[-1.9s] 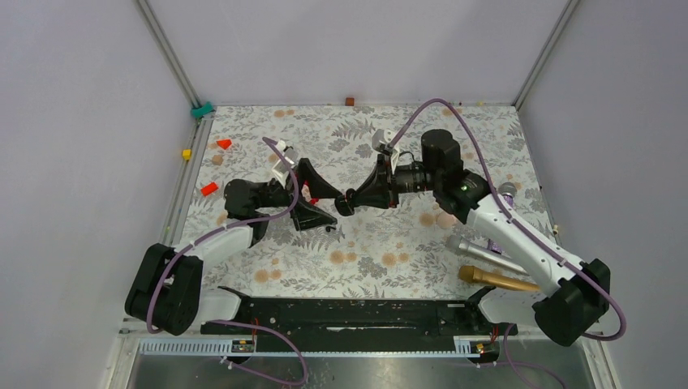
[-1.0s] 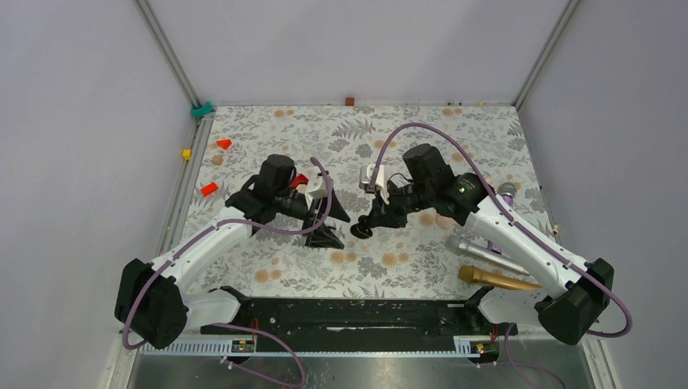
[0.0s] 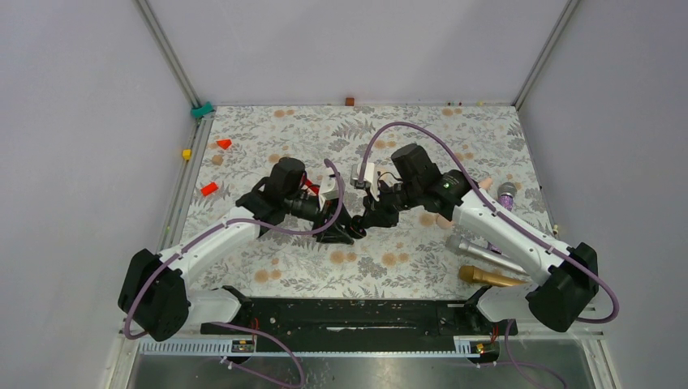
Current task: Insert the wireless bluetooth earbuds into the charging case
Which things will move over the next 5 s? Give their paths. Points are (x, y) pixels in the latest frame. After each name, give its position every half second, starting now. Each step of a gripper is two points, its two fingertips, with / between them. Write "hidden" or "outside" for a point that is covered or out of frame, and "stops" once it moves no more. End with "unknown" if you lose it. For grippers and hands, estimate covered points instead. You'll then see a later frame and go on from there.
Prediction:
black charging case: (357, 227) (357, 227) (352, 223) (338, 220) (329, 218) stops
robot's left gripper: (356, 228)/(355, 241) (356, 231)/(355, 237) (348, 228)/(347, 234) (326, 221)/(326, 228) stops
robot's right gripper: (362, 224)/(362, 220) (362, 224)/(362, 220) (367, 226)/(373, 195) (378, 198)/(392, 169) (408, 165)/(426, 158) (408, 180)/(419, 179) (410, 175)/(420, 173) (423, 173)/(432, 170) (416, 174)/(423, 168) (423, 178)/(428, 170) (407, 181)/(412, 176)

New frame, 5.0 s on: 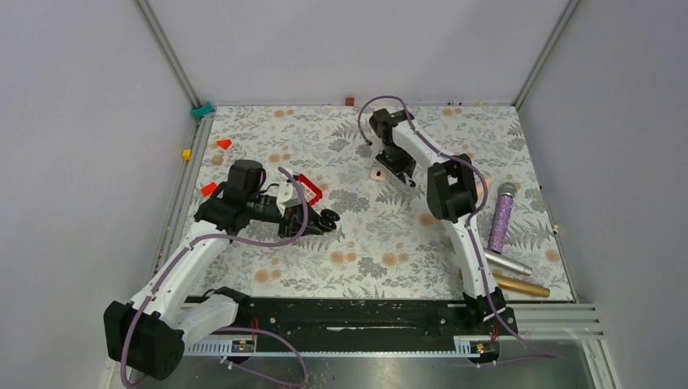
first black earbud: (412, 184) (412, 184) (412, 184) (404, 193) (391, 212) (389, 214) (389, 214) hidden hidden hidden hidden
robot's right gripper: (405, 181)/(411, 177) (404, 175)/(425, 173) (391, 176)/(415, 181) (382, 182)/(405, 189) (366, 207)/(390, 206) (386, 196)/(407, 190) (400, 200)/(411, 174) (402, 218)/(400, 194) (398, 220)/(393, 203) (392, 217)/(388, 206) (391, 215)/(388, 208)

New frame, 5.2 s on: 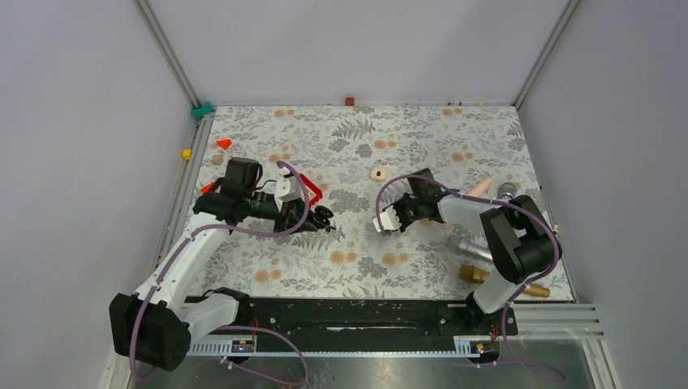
black charging case: (323, 216) (323, 216) (328, 219) (334, 223) hidden hidden hidden hidden hidden hidden hidden
robot's left gripper: (319, 220)/(318, 227) (319, 220)/(319, 227) (330, 225)/(330, 231) (333, 227)/(333, 233) stops
robot's right gripper: (390, 215)/(388, 209) (390, 209)/(389, 205) (388, 208)/(387, 203) (374, 230)/(373, 226) (359, 227)/(358, 223) (352, 231)/(351, 227) (350, 232)/(349, 228) (348, 235)/(347, 231) (346, 235)/(345, 231) (346, 236)/(343, 229) (341, 234)/(338, 223)

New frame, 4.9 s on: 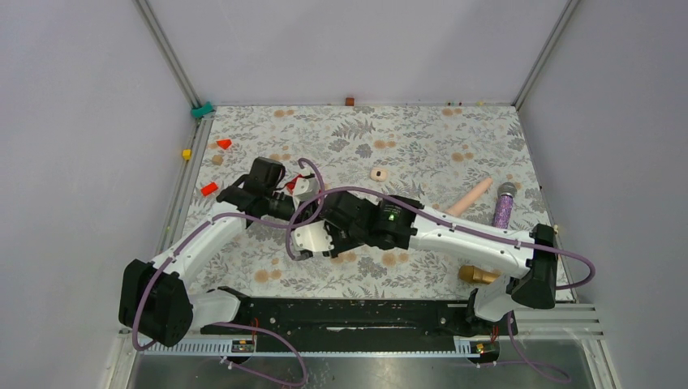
black charging case: hidden hidden hidden (295, 194) (266, 187) (246, 186) (246, 188) (248, 188) (249, 189) (250, 190) (257, 192)
robot's left gripper: (334, 230)/(333, 236) (334, 230)/(332, 236) (325, 220)/(324, 226) (294, 199)/(295, 204) (247, 189)/(250, 193) (247, 191)/(250, 196) (248, 192)/(251, 197) (249, 193)/(252, 198) stops
robot's right gripper: (342, 235)/(339, 225) (341, 235)/(337, 219) (362, 253)/(351, 216) (348, 229)/(348, 196) (327, 238)/(329, 210) (317, 229)/(323, 206) (325, 233)/(329, 215) (331, 231)/(333, 219) (331, 231)/(331, 219) (329, 231)/(329, 224) (329, 231)/(329, 226)

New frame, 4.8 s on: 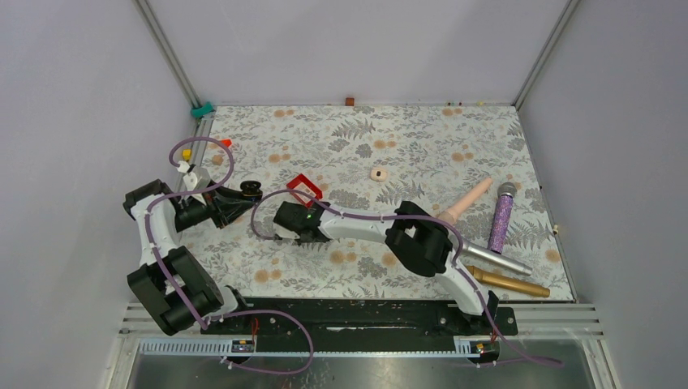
black charging case: (251, 190) (270, 194) (296, 201) (329, 194) (341, 183) (344, 181) (343, 181) (343, 182) stops
second black earbud: hidden hidden (342, 196) (347, 176) (348, 177) (348, 179) hidden hidden hidden hidden hidden
robot's left gripper: (251, 195)/(254, 200) (270, 200)/(271, 205) (294, 207)/(294, 212) (328, 198)/(329, 203) (343, 186)/(345, 191) (345, 186)/(346, 192) (345, 186)/(346, 192) (345, 187)/(346, 193) (345, 187)/(346, 193) (345, 187)/(346, 193) (345, 193)/(346, 199)
robot's right gripper: (329, 229)/(328, 224) (329, 213)/(330, 207) (344, 196)/(345, 192) (347, 173)/(349, 170) (352, 174)/(354, 172) (347, 175)/(348, 173) (341, 179)/(342, 176) (341, 183)/(342, 180) (342, 183)/(344, 181) (346, 179)/(347, 177) (350, 187)/(352, 184)

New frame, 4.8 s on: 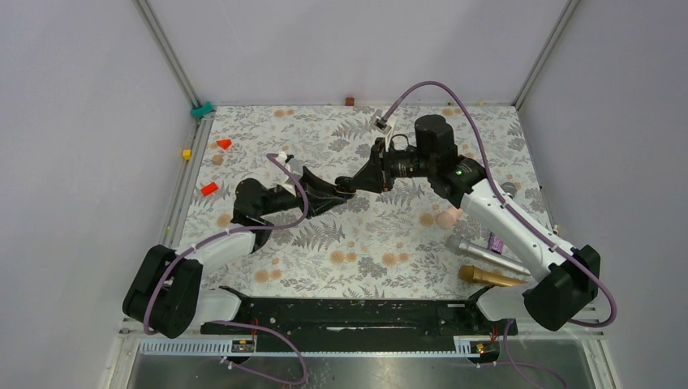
black charging case: (345, 186) (345, 188) (345, 190) (345, 191) (344, 194) (345, 197) (346, 204) (347, 209) (347, 210) (349, 198) (351, 182)
robot's left gripper: (345, 192)/(347, 198) (346, 194)/(346, 200) (346, 195)/(346, 201) (346, 197)/(347, 203) (346, 200)/(346, 206) (346, 201)/(347, 208) (347, 210)/(346, 217) (346, 211)/(345, 218) (347, 211)/(346, 218) (349, 199)/(349, 205) (348, 191)/(351, 194)
robot's right gripper: (349, 184)/(350, 182) (351, 189)/(353, 186) (348, 192)/(350, 189) (346, 195)/(347, 192) (343, 197)/(346, 191) (348, 196)/(353, 184) (351, 187)/(368, 162) (350, 197)/(364, 173) (355, 207)/(360, 177) (355, 208)/(361, 181) (368, 186)/(382, 159)

